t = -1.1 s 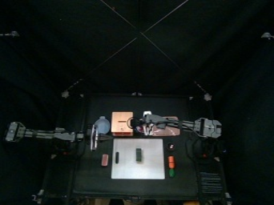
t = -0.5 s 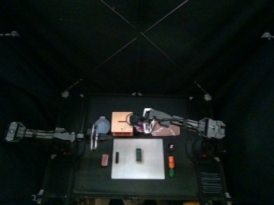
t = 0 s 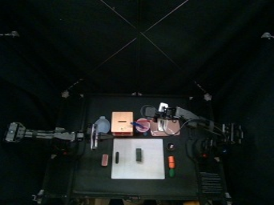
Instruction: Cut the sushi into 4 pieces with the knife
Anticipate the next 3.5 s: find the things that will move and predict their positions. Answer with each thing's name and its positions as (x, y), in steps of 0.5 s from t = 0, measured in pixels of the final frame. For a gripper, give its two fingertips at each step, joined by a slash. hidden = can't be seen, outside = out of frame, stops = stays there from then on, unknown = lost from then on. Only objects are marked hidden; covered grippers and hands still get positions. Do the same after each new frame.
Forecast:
red plastic knife: (152, 120) (149, 129) (146, 138) (144, 142) (143, 143) (142, 143) stops
robot's left gripper: (110, 137)/(110, 137) (110, 134)/(110, 134) (110, 133)/(110, 133) (116, 133)/(115, 145) (123, 138)/(122, 148) (129, 138)/(128, 148) (131, 137)/(130, 146) (130, 138)/(130, 145)
robot's right gripper: (153, 120)/(153, 119) (158, 129)/(158, 128) (157, 138)/(157, 137) (156, 144)/(156, 143) (154, 144)/(154, 143) stops

